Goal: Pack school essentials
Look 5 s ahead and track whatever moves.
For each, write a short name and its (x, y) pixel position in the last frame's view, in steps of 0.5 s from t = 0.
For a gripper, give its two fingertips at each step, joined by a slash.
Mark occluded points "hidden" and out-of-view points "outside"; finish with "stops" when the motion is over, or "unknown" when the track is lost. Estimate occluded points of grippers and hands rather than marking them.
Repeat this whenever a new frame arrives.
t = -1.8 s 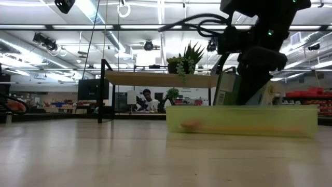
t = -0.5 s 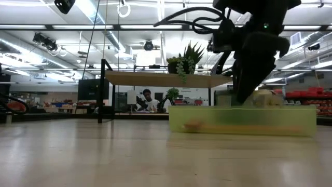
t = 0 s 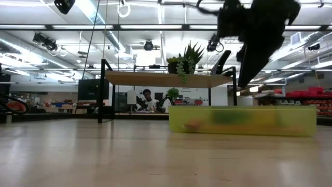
pale pink pen: hidden hidden hidden hidden hidden hidden hidden hidden hidden (326, 97) (296, 81)
robot's right gripper: (243, 80)/(240, 87) (296, 72)/(297, 80) outside outside outside outside outside outside outside (317, 97)/(319, 97) (252, 68)/(254, 70)

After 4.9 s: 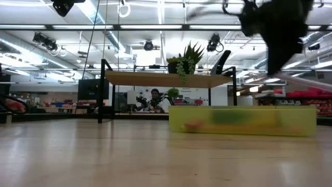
pale pink pen: (304, 82) (265, 75) (261, 84) (264, 87) (261, 94) (249, 116) (242, 128) stops
robot's right gripper: (270, 76)/(272, 78) (226, 56)/(227, 59) (229, 68)/(229, 72) (231, 67)/(230, 70) (235, 64)/(232, 71) (249, 64)/(245, 74) (297, 48)/(286, 62) outside outside outside outside

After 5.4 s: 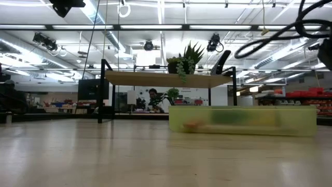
small white notepad: hidden hidden hidden hidden hidden hidden (311, 83) (274, 93) (259, 101) (261, 105) (261, 107)
robot's left gripper: (85, 5)/(83, 1) (85, 5)/(83, 1) (85, 5)/(83, 1) (85, 5)/(83, 1) (84, 8)/(82, 4) (84, 8)/(82, 4) (84, 7)/(83, 3) (85, 6)/(83, 3) (85, 7)/(83, 2) (84, 6)/(83, 2) outside
robot's right gripper: outside outside outside outside outside outside outside (273, 83)/(273, 83) (265, 97)/(266, 97) (263, 93)/(274, 100) (249, 63)/(255, 72)

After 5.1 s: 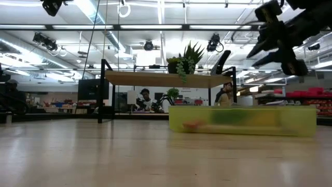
robot's left gripper: outside outside outside outside (88, 21)/(88, 21) (89, 26)/(89, 26) (91, 36)/(91, 36) (92, 41)/(92, 41) (91, 49)/(91, 49) (91, 55)/(90, 55) (91, 54)/(91, 53)
robot's right gripper: (247, 58)/(251, 66) (237, 26)/(238, 30) (242, 7)/(242, 7) (252, 10)/(252, 10) (247, 28)/(247, 28) (248, 41)/(248, 41) (250, 46)/(250, 46) (250, 55)/(250, 55) (251, 66)/(251, 66) (252, 74)/(252, 75) (253, 74)/(252, 75)

